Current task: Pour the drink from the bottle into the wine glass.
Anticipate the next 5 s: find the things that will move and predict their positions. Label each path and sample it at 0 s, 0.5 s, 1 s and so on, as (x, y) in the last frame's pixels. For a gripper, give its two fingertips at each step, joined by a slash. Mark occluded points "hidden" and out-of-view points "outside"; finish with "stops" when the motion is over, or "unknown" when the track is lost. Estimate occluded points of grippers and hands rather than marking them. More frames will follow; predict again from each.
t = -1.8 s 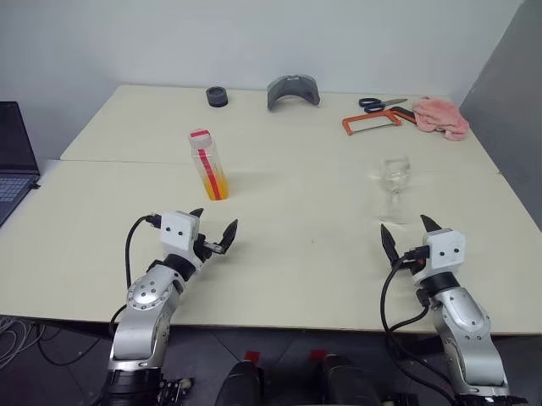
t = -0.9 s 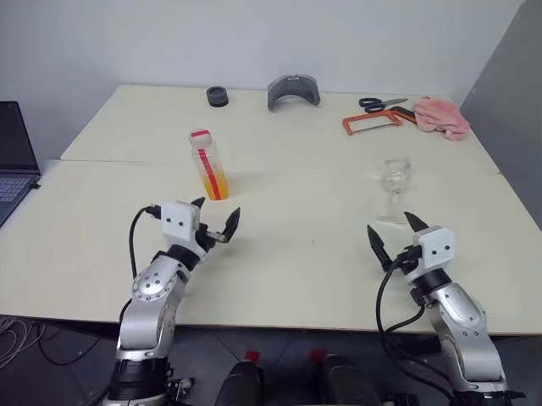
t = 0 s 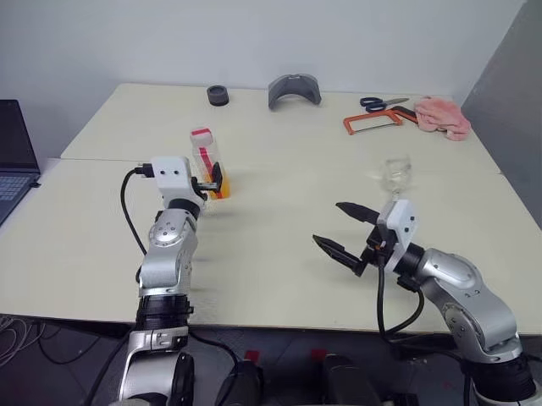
clear bottle with orange drink: (209, 167) (209, 167) (209, 167) (209, 167) (214, 166) (219, 165) (282, 200) (309, 218) (310, 221) stops
bottle cap with red stripe: (200, 136) (200, 136) (200, 136) (200, 136) (206, 133) (212, 129) (283, 166) (315, 187) (316, 192) (320, 197) (318, 193)
left gripper: (180, 161)/(218, 162) (188, 151)/(226, 152) (186, 145)/(224, 145) (190, 142)/(227, 142) (196, 142)/(228, 141) (202, 141)/(229, 140) (281, 177)/(297, 188) (316, 197)/(327, 214) (320, 200)/(330, 219) (325, 204)/(335, 224) (324, 201)/(335, 220)
right gripper: (313, 235)/(335, 204) (307, 233)/(329, 200) (293, 229)/(311, 193) (294, 228)/(313, 192) (295, 227)/(313, 191) (296, 226)/(314, 190) (303, 209)/(326, 174) (299, 195)/(324, 167) (297, 199)/(313, 175) (308, 212)/(314, 182) (318, 202)/(337, 167)

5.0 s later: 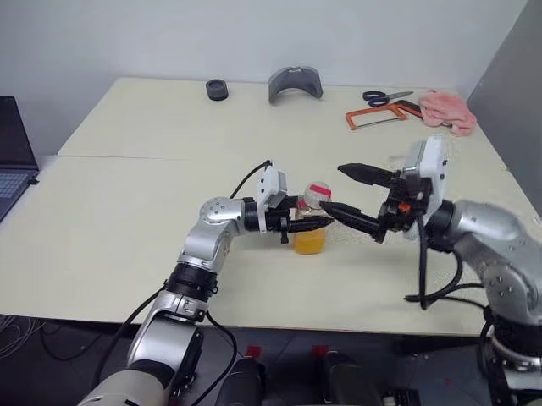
clear bottle with orange drink: (313, 222) (319, 217) (317, 217) (317, 213) (318, 210) (319, 206) (317, 210) stops
bottle cap with red stripe: (318, 193) (324, 187) (322, 189) (322, 185) (323, 181) (324, 177) (322, 182) stops
left gripper: (324, 201)/(335, 220) (330, 198)/(340, 216) (329, 198)/(338, 217) (329, 194)/(339, 212) (329, 189)/(340, 208) (330, 186)/(340, 205) (328, 190)/(338, 209) stops
right gripper: (318, 202)/(337, 167) (297, 189)/(327, 167) (301, 189)/(318, 173) (302, 183)/(326, 166) (304, 178)/(334, 159) (306, 174)/(337, 156) (305, 185)/(323, 167) (305, 202)/(316, 170) (300, 199)/(318, 162) (298, 185)/(327, 154) (318, 186)/(347, 157)

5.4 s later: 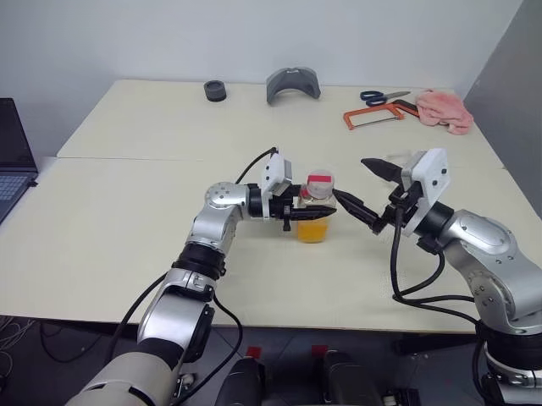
clear bottle with orange drink: (316, 210) (316, 210) (317, 210) (317, 210) (316, 210) (315, 212) (315, 212) (309, 206) (277, 189) (221, 168) (183, 158)
bottle cap with red stripe: (320, 182) (321, 182) (321, 182) (321, 182) (320, 183) (320, 184) (332, 172) (379, 195) (419, 258) hidden hidden
left gripper: (327, 190)/(337, 210) (327, 191)/(338, 210) (328, 191)/(338, 211) (328, 191)/(338, 211) (327, 192)/(338, 211) (327, 194)/(336, 213) (326, 194)/(336, 213) (319, 187)/(330, 205) (280, 168)/(296, 182) (213, 148)/(235, 153) (168, 140)/(195, 141)
right gripper: (332, 189)/(361, 160) (315, 189)/(343, 159) (305, 186)/(334, 156) (306, 189)/(333, 160) (303, 194)/(328, 164) (305, 191)/(324, 166) (319, 176)/(333, 159) (364, 195)/(382, 184) (378, 246)/(398, 234) (309, 220)/(331, 194) (254, 202)/(277, 171)

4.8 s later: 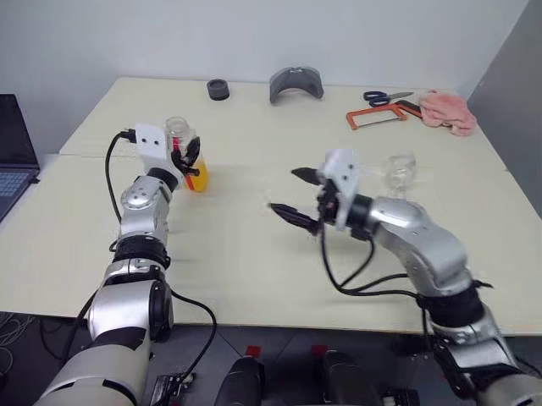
clear bottle with orange drink: (187, 156) (180, 159) (173, 161) stops
clear wine glass: (400, 185) (398, 185) (394, 184) (393, 184) (393, 184) (393, 184) (392, 184) (390, 184) (388, 182) (379, 171) (373, 161)
left gripper: (173, 135)/(199, 136) (162, 147)/(193, 149) (153, 159)/(190, 161) (152, 180)/(190, 181) (162, 201)/(197, 206) (199, 206)/(230, 219) (247, 199)/(269, 222) (279, 199)/(294, 230) (293, 202)/(305, 237) stops
right gripper: (268, 204)/(290, 171) (249, 204)/(271, 172) (240, 207)/(262, 175) (247, 219)/(268, 187) (262, 229)/(284, 197) (299, 204)/(322, 181) (352, 167)/(376, 157) (376, 181)/(390, 173) (378, 195)/(385, 188) (378, 189)/(382, 184) (369, 181)/(373, 177)

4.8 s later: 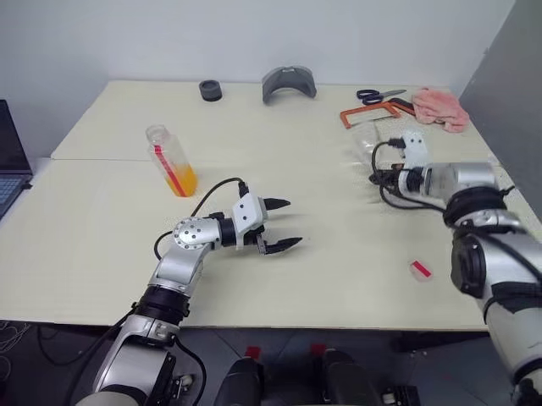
clear wine glass: (373, 158) (374, 165) (372, 182) (370, 197) (370, 202) (369, 203) (366, 171) (366, 147) (366, 161) (362, 190) (360, 209)
right gripper: (368, 178)/(373, 174) (370, 185)/(373, 182) (367, 198)/(370, 195) (360, 212)/(363, 208) (354, 216)/(357, 212) (352, 216)/(355, 211) (354, 189)/(358, 186) (357, 169)/(361, 167) (356, 180)/(360, 178) (352, 207)/(356, 204) (344, 223)/(347, 219)

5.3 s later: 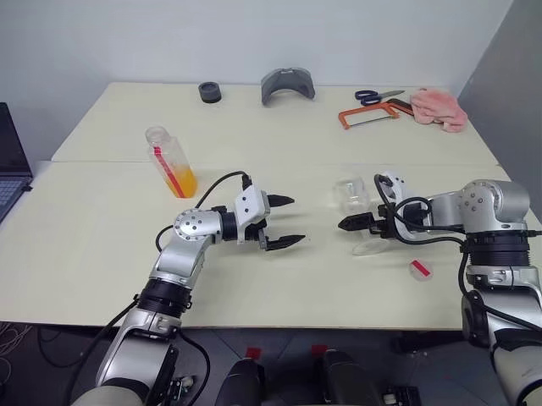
clear wine glass: (360, 213) (359, 214) (361, 198) (365, 179) (368, 159) (372, 181) (347, 181) (287, 176) (281, 179) stops
left gripper: (296, 200)/(306, 236) (297, 204)/(308, 239) (295, 206)/(306, 242) (292, 206)/(303, 242) (290, 206)/(301, 242) (286, 208)/(297, 243) (265, 202)/(282, 233) (218, 198)/(245, 221) (217, 192)/(245, 216) (212, 189)/(241, 211) (201, 188)/(233, 207)
right gripper: (338, 226)/(340, 222) (342, 228)/(345, 225) (346, 213)/(349, 210) (351, 195)/(355, 193) (357, 178)/(361, 175) (355, 199)/(360, 195) (330, 197)/(335, 194) (273, 193)/(282, 189) (262, 201)/(289, 189) (272, 207)/(298, 192) (289, 214)/(313, 196)

